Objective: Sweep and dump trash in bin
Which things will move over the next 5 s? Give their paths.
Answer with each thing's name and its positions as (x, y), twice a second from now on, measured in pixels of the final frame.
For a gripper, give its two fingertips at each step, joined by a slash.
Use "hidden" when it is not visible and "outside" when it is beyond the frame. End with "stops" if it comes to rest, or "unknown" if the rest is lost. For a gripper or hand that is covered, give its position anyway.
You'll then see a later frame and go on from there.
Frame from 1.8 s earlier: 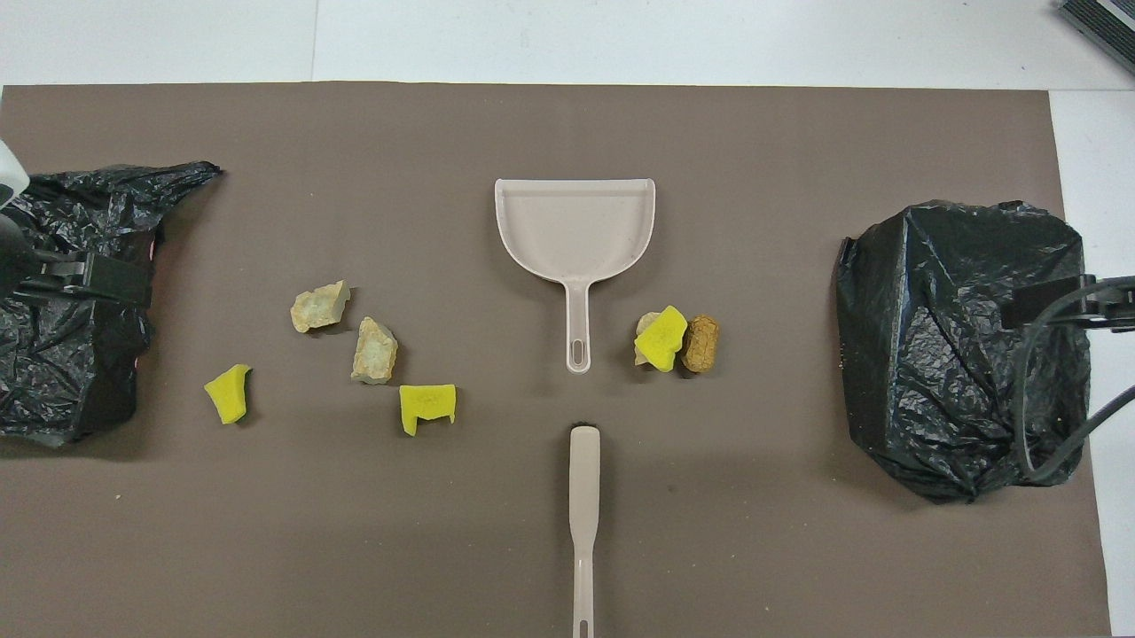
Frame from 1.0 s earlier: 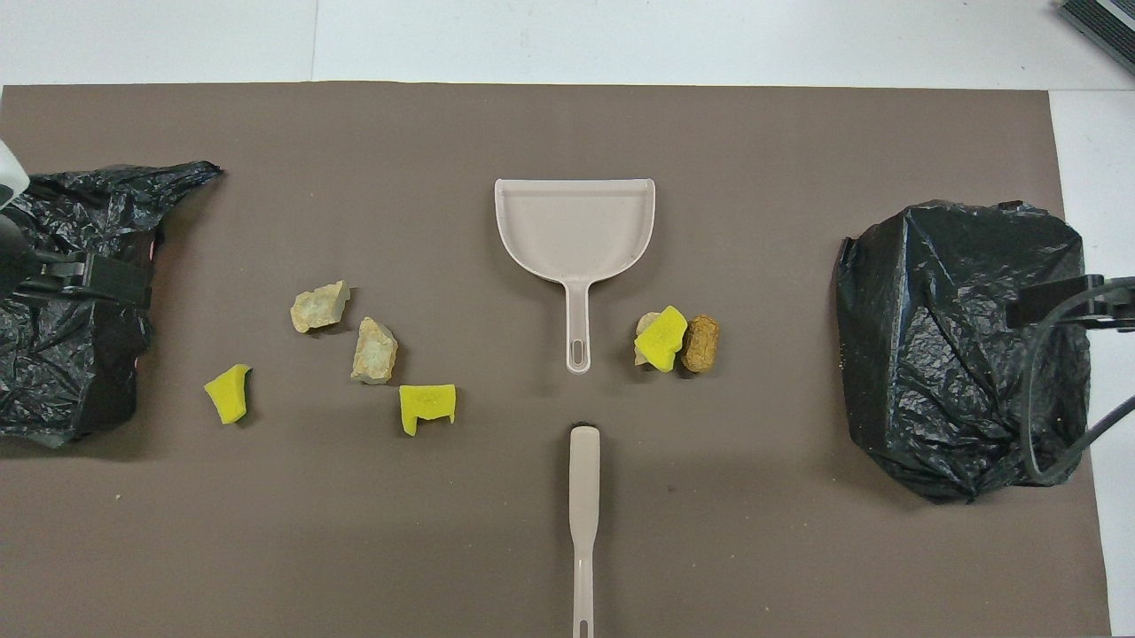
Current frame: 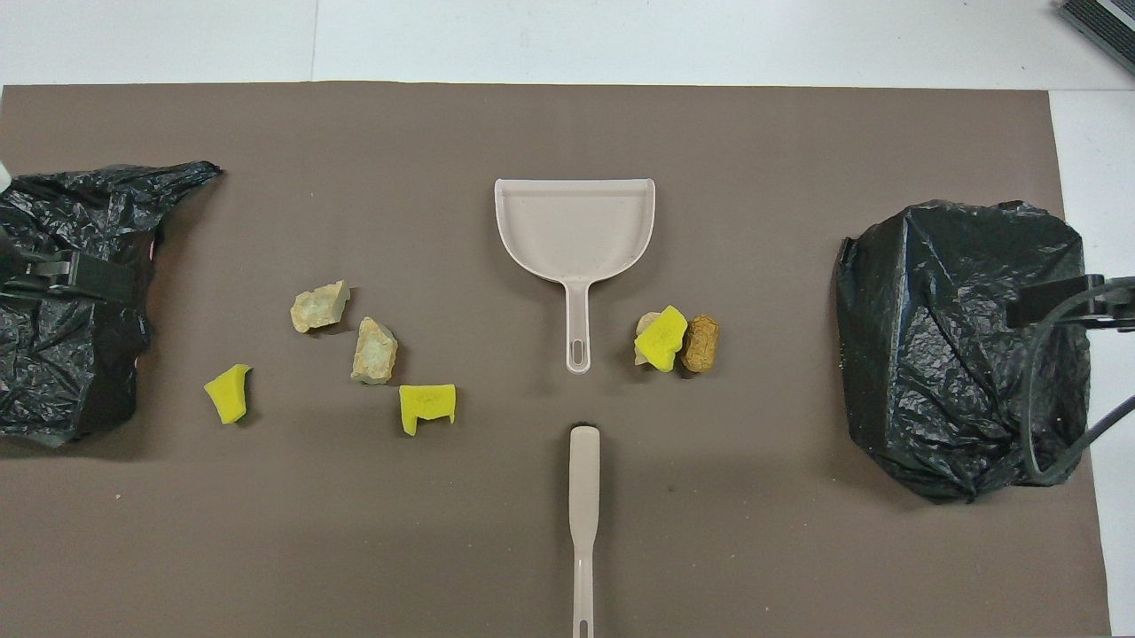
beige hand brush: (584, 532) (584, 532) (584, 532) (584, 532) (584, 532) (584, 532) (584, 532) (584, 532) (584, 532) (580, 526) (561, 509)
robot's left gripper: (127, 295)/(29, 295) (128, 301)/(29, 301) (129, 301)/(31, 301) (164, 312)/(67, 307) (320, 347)/(230, 335) (466, 403)/(384, 396) (565, 493)/(492, 488) (610, 555)/(540, 552) (619, 582)/(550, 577) (607, 579)/(568, 577) (577, 553)/(558, 554)

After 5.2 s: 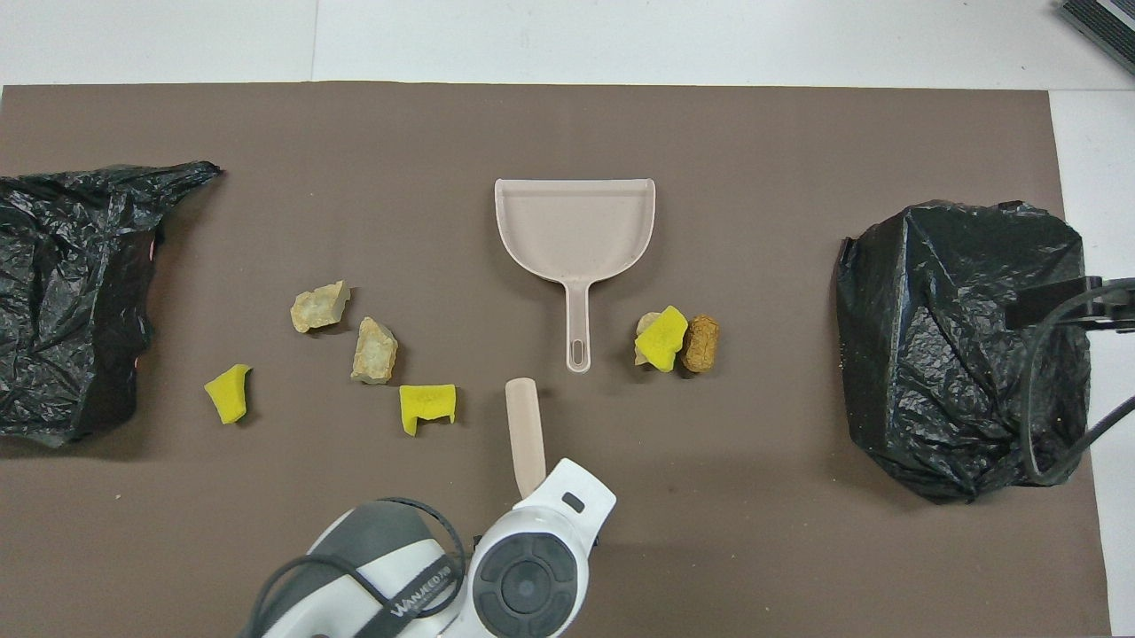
beige dustpan: (575, 252) (575, 252) (575, 252) (575, 252) (575, 252) (575, 252) (572, 253) (564, 252) (562, 271) (566, 341) (551, 382)
beige hand brush: (532, 487) (413, 406) (250, 378) (221, 414) (252, 427) (318, 415) (317, 401) (278, 374) (266, 356) (296, 357) (327, 375)
ridged pale pastry piece: (321, 307) (321, 307) (321, 307) (321, 307) (327, 301) (336, 291) (337, 284) (337, 278) (337, 278) (359, 286) (406, 303)
pale bread chunk: (374, 351) (374, 351) (374, 351) (374, 351) (375, 351) (389, 349) (406, 346) (399, 346) (399, 346) (408, 350) (426, 361)
small yellow sponge wedge: (229, 392) (229, 392) hidden hidden (284, 387) (353, 377) (364, 370) (349, 360) (349, 360) (360, 366) (382, 381)
robot's left gripper: (551, 531)/(531, 534) (444, 445)/(424, 452) (280, 410)/(261, 421) (188, 467)/(166, 475) (266, 460)/(246, 465) (351, 459)/(332, 460) (326, 433)/(307, 436) (292, 416)/(273, 420) (274, 397)/(255, 399) (299, 386)/(281, 383) (319, 420)/(303, 412)
robot's right gripper: (1117, 318)/(1014, 315) (1079, 320)/(976, 323) (918, 287)/(827, 291) (721, 267)/(648, 262) (630, 297)/(563, 296) (612, 312)/(547, 313) (591, 323)/(569, 325) (577, 326)/(556, 326) (616, 327)/(596, 339) (678, 413)/(666, 434) (664, 416)/(656, 438)

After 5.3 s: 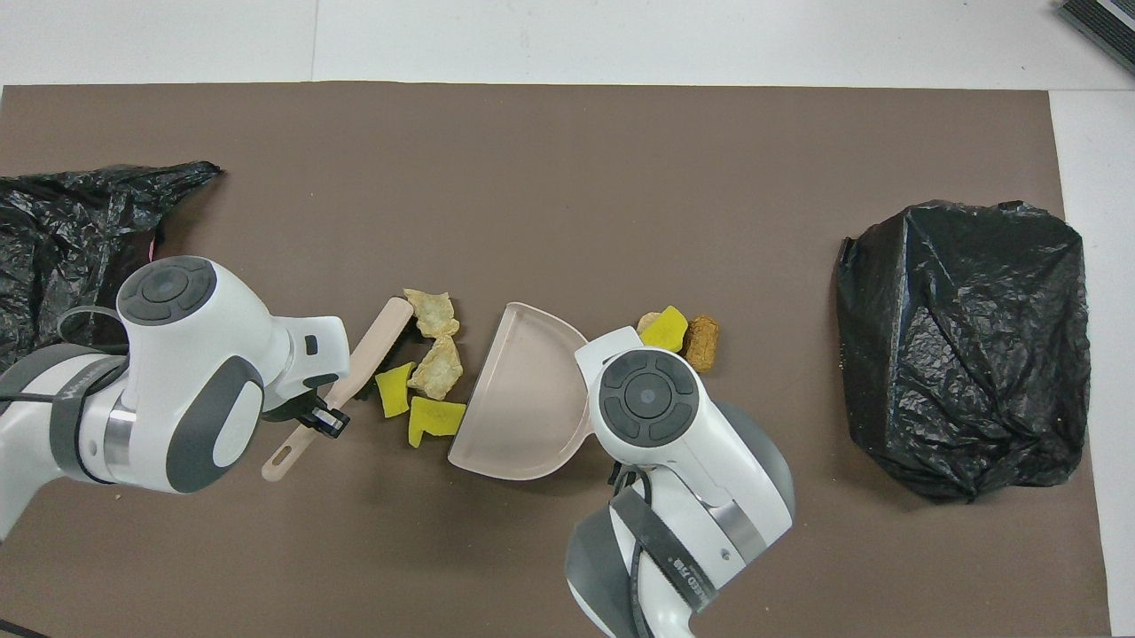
beige dustpan: (543, 404) (536, 410) (536, 413) (536, 413) (536, 412) (537, 407) (534, 406) (534, 406) (534, 403) (545, 382) (663, 341)
beige hand brush: (344, 385) (305, 365) (323, 394) (437, 438) (446, 436) (378, 378) (400, 376) (434, 431) (386, 385) (366, 374) (424, 408)
ridged pale pastry piece: (431, 312) (427, 314) (430, 313) (443, 312) (443, 312) (444, 312) (456, 324) (508, 383) (495, 371) (506, 347) (620, 296)
pale bread chunk: (436, 367) (436, 367) (445, 365) (498, 356) (519, 354) (525, 352) (526, 358) (542, 390) (541, 381) (557, 358) (677, 316)
small yellow sponge wedge: (394, 388) (390, 385) (403, 388) (478, 408) (502, 417) (496, 409) (494, 409) (497, 426) (488, 417) (497, 394) (604, 349)
notched yellow-green sponge piece: (434, 418) (427, 429) (428, 433) (507, 452) (533, 435) (528, 432) (523, 435) (519, 447) (518, 438) (529, 416) (637, 377)
robot's left gripper: (329, 425)/(313, 417) (281, 405)/(264, 399) (326, 435)/(308, 433) (449, 479)/(431, 478) (458, 482)/(440, 481) (369, 415)/(351, 413) (406, 417)/(389, 412) (428, 473)/(411, 465) (380, 425)/(363, 420) (369, 413)/(350, 412) (438, 440)/(420, 441)
robot's right gripper: (640, 422)/(633, 444) (627, 430)/(620, 452) (627, 429)/(620, 450) (627, 429)/(619, 450) (627, 429)/(620, 450) (626, 431)/(618, 452) (622, 435)/(613, 456) (622, 436)/(613, 456) (622, 436)/(613, 456) (639, 421)/(628, 442) (767, 394)/(752, 416)

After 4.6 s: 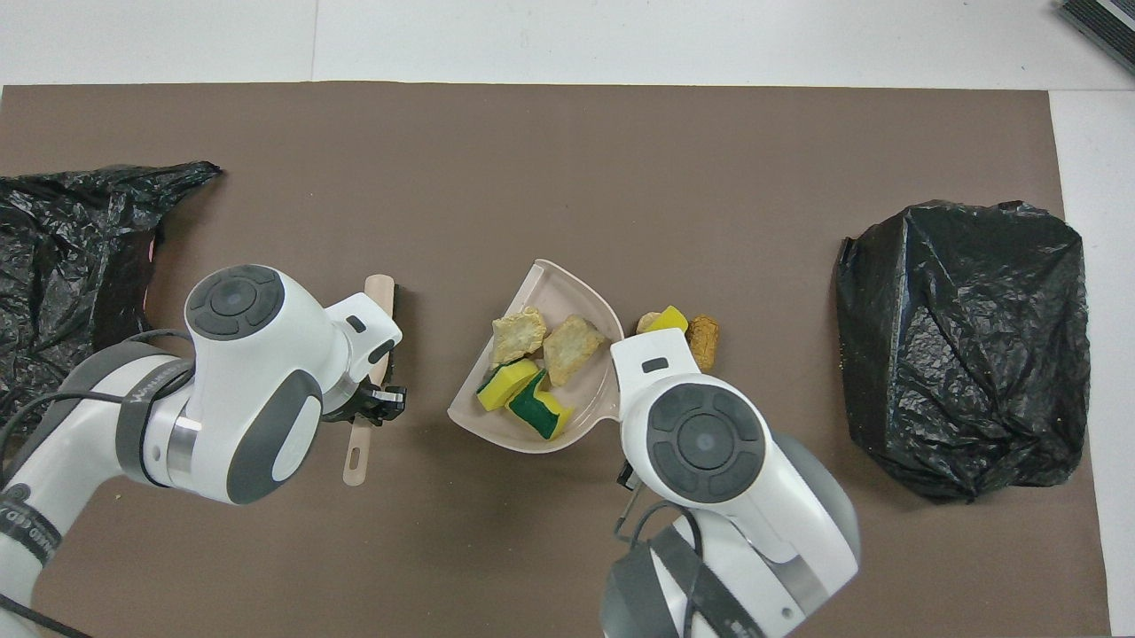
beige dustpan: (557, 374) (699, 330) (863, 316) (1005, 329) (1072, 355) (1069, 358) (1075, 361) (1078, 363) (1031, 359) (888, 306) (702, 255)
beige hand brush: (371, 376) (442, 419) (493, 500) stops
ridged pale pastry piece: (518, 335) (655, 283) (808, 270) (944, 299) (986, 327) (919, 324) stops
pale bread chunk: (571, 349) (714, 305) (869, 291) (1010, 309) (1053, 330) (981, 332) (969, 344) (957, 355) hidden hidden (944, 365)
small yellow sponge wedge: (507, 385) (637, 337) (789, 323) (934, 353) (990, 381) (952, 401) (937, 404) (923, 405) hidden (920, 404) hidden
notched yellow-green sponge piece: (541, 408) (669, 367) (821, 353) (970, 376) (1034, 397) (1011, 400) (990, 410) (970, 419) hidden (967, 420) (967, 420)
robot's left gripper: (377, 415)/(358, 415) (459, 460)/(441, 462) (508, 538)/(490, 540) (512, 500)/(452, 509) (421, 407)/(350, 415) (280, 334)/(201, 336) (179, 311)/(89, 307) (169, 306)/(75, 299) (163, 306)/(69, 300) (174, 296)/(82, 291) (174, 292)/(83, 288)
robot's right gripper: (657, 416)/(645, 437) (817, 386)/(802, 409) (981, 379)/(965, 401) outside/(1133, 407) outside outside outside outside outside (993, 389)/(970, 412) (760, 342)/(735, 354)

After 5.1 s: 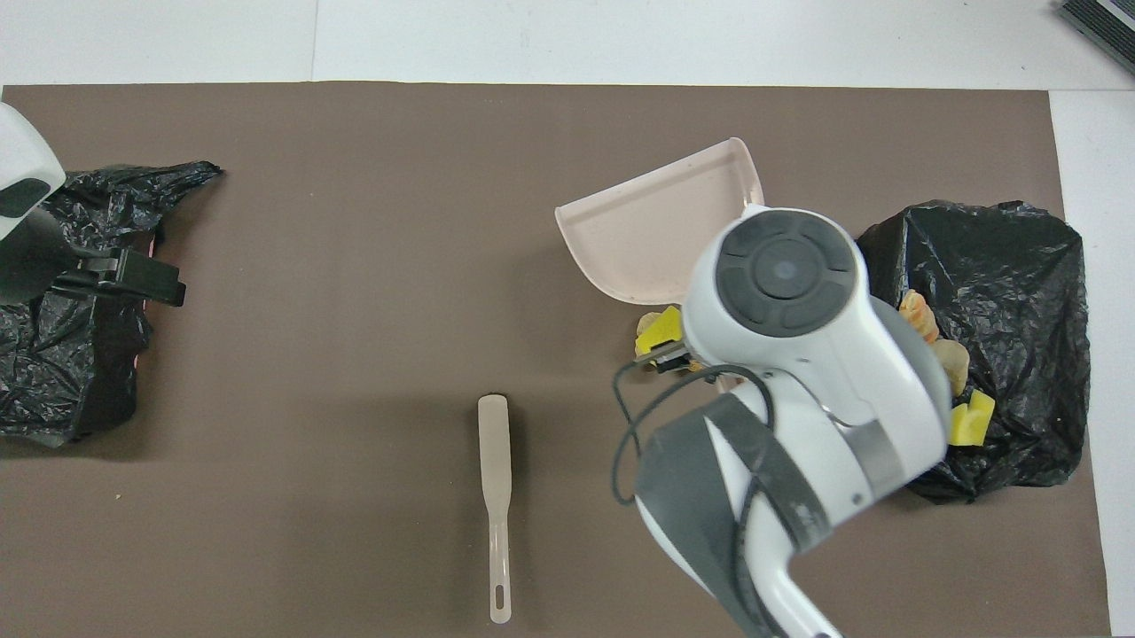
beige dustpan: (681, 250) (550, 222) (500, 236) (491, 239) (491, 239) (491, 239) (491, 239) (491, 239) (491, 239) (493, 239) (493, 226)
beige hand brush: (497, 503) (497, 503) (497, 503) (497, 503) (497, 503) (497, 503) (497, 503) (497, 503) (495, 503) (506, 499) (566, 482)
robot's left gripper: (174, 292)/(83, 288) (174, 292)/(83, 288) (179, 293)/(88, 287) (188, 294)/(96, 287) (247, 275)/(160, 266) (404, 264)/(329, 259) (493, 285)/(425, 281) (531, 325)/(468, 321) (521, 320)/(466, 317) (517, 318)/(471, 316) (500, 305)/(478, 304)
robot's right gripper: (734, 340)/(709, 350) (564, 308)/(540, 310) (506, 316)/(485, 316) (514, 299)/(465, 298) (517, 326)/(444, 324) (530, 482)/(455, 490) (525, 542)/(455, 550) (535, 560)/(467, 569) (512, 560)/(487, 563) (510, 560)/(491, 562) (579, 551)/(557, 552)

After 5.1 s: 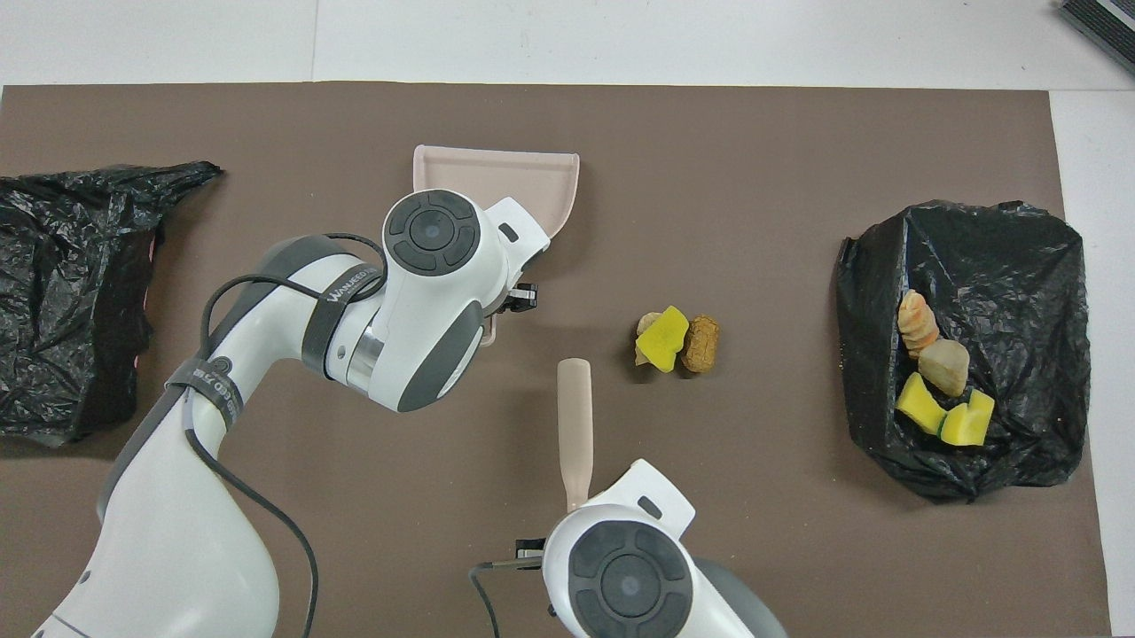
beige dustpan: (493, 223) (475, 220) (468, 273) (487, 328) (514, 348) (520, 359) (512, 346) (478, 313) (391, 274) (288, 250) (154, 268)
beige hand brush: (576, 478) (679, 450) (784, 376) (754, 388) (698, 400) (610, 420) (620, 434) (620, 494) (601, 528) (578, 537) (580, 539)
angular yellow-green sponge piece: (661, 339) (661, 339) (661, 339) (660, 339) (627, 344) (499, 359) (491, 345) (459, 316) (372, 278) (271, 256) (145, 268)
small striped pastry: (647, 337) (647, 337) (647, 337) (646, 337) (622, 342) (533, 360) (526, 348) (493, 320) (402, 280) (299, 261) (165, 275)
brown nugget: (701, 344) (701, 344) (701, 344) (698, 344) (664, 350) (568, 364) (557, 347) (525, 314) (437, 272) (338, 252) (207, 275)
robot's left gripper: (498, 302)/(475, 301) (439, 303)/(419, 293) (380, 316)/(369, 296) (386, 351)/(382, 329) (418, 384)/(413, 362) (430, 407)/(424, 385) (420, 387)/(415, 365) (373, 350)/(368, 328) (282, 316)/(279, 293) (164, 297)/(162, 272) (25, 304)/(24, 277)
robot's right gripper: (588, 547)/(567, 547) (692, 520)/(669, 521) (809, 434)/(788, 437) (783, 441)/(764, 444) (715, 456)/(697, 458) (617, 476)/(599, 479) (620, 470)/(599, 472) (634, 568)/(612, 569) (618, 601)/(597, 602) (588, 605)/(569, 604) (590, 605)/(571, 605)

